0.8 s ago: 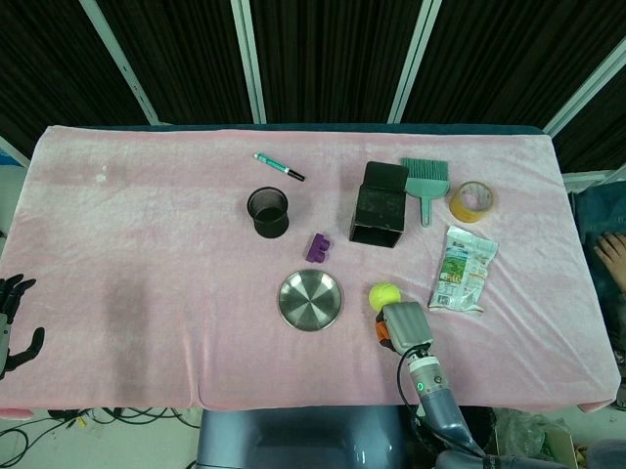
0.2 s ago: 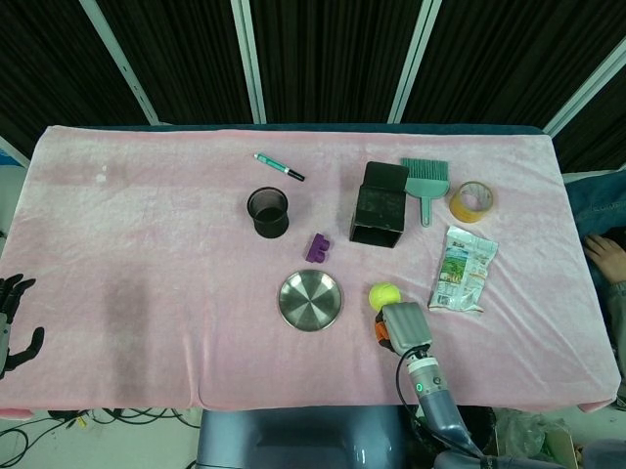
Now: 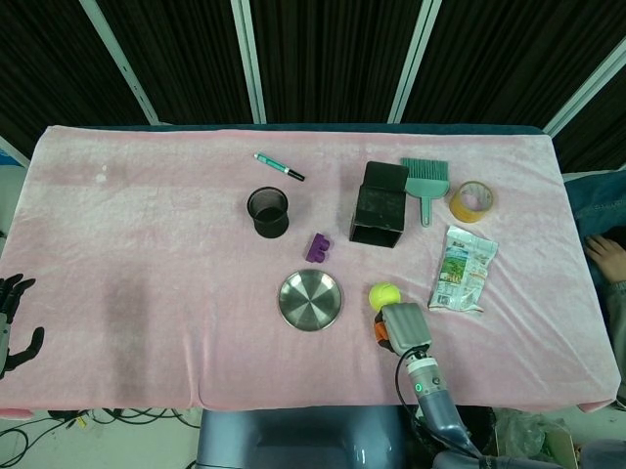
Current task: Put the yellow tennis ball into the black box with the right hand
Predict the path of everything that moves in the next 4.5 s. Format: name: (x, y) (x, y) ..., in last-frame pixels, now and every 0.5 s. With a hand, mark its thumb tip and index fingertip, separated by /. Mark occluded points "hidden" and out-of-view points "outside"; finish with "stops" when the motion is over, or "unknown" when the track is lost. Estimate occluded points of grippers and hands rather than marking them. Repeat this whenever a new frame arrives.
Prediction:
yellow tennis ball: (384, 297) (384, 297) (380, 278) (375, 258) (375, 241) (376, 230) (381, 224) stops
right robot hand: (379, 324)/(386, 321) (378, 325)/(384, 322) (371, 305)/(379, 303) (366, 286)/(374, 283) (368, 267)/(376, 265) (369, 253)/(377, 251) (372, 247)/(380, 245) (372, 250)/(380, 248) (372, 262)/(380, 261) (407, 295)/(410, 260)

